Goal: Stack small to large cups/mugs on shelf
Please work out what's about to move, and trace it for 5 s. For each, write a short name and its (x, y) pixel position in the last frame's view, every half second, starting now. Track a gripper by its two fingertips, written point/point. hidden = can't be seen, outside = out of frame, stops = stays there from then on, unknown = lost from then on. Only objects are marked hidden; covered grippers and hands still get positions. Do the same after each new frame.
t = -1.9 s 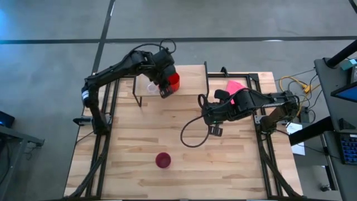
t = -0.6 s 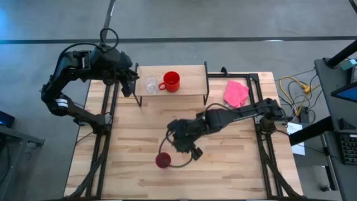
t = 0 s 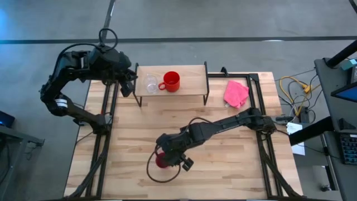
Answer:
magenta plastic cup: (163, 160) (163, 160) (163, 160) (163, 160) (164, 160) hidden hidden hidden (195, 75) (192, 77) (191, 78)
robot's right gripper: (169, 164)/(165, 160) (170, 168)/(166, 164) (170, 168)/(166, 164) (169, 169)/(165, 165) (169, 167)/(169, 167) (178, 154)/(178, 154) (189, 124)/(189, 124) (195, 80)/(195, 80) (191, 81)/(191, 81) (189, 78)/(189, 78) (188, 79)/(188, 79)

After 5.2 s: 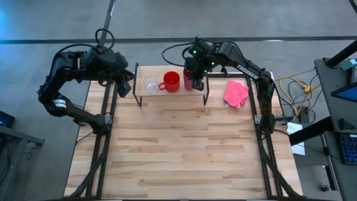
robot's left gripper: (133, 75)/(134, 77) (133, 75)/(134, 77) (133, 75)/(134, 77) (133, 75)/(134, 77) (133, 75)/(134, 77) (134, 75)/(135, 77) (118, 76)/(119, 77) (110, 77)/(111, 79) (102, 81)/(102, 82) (114, 94)/(114, 95) (110, 92)/(109, 93)
robot's right gripper: (188, 79)/(188, 79) (189, 80)/(189, 80) (188, 81)/(188, 81) (188, 80)/(189, 78) (190, 79)/(190, 76) (192, 77)/(194, 75) (207, 85)/(208, 83) (223, 82)/(223, 79) (222, 109)/(221, 105) (238, 113)/(236, 110) (233, 111)/(231, 109)

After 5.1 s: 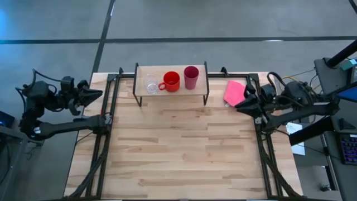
robot's left gripper: (110, 92)/(109, 93) (112, 92)/(112, 93) (117, 95)/(116, 96) (126, 99)/(126, 100) (137, 106)/(136, 107) (139, 107)/(139, 108) stops
robot's right gripper: (235, 110)/(233, 107) (246, 109)/(244, 106) (246, 112)/(244, 109) (239, 116)/(238, 114) (238, 117)/(236, 115) (231, 116)/(231, 113) (229, 117)/(229, 115) stops

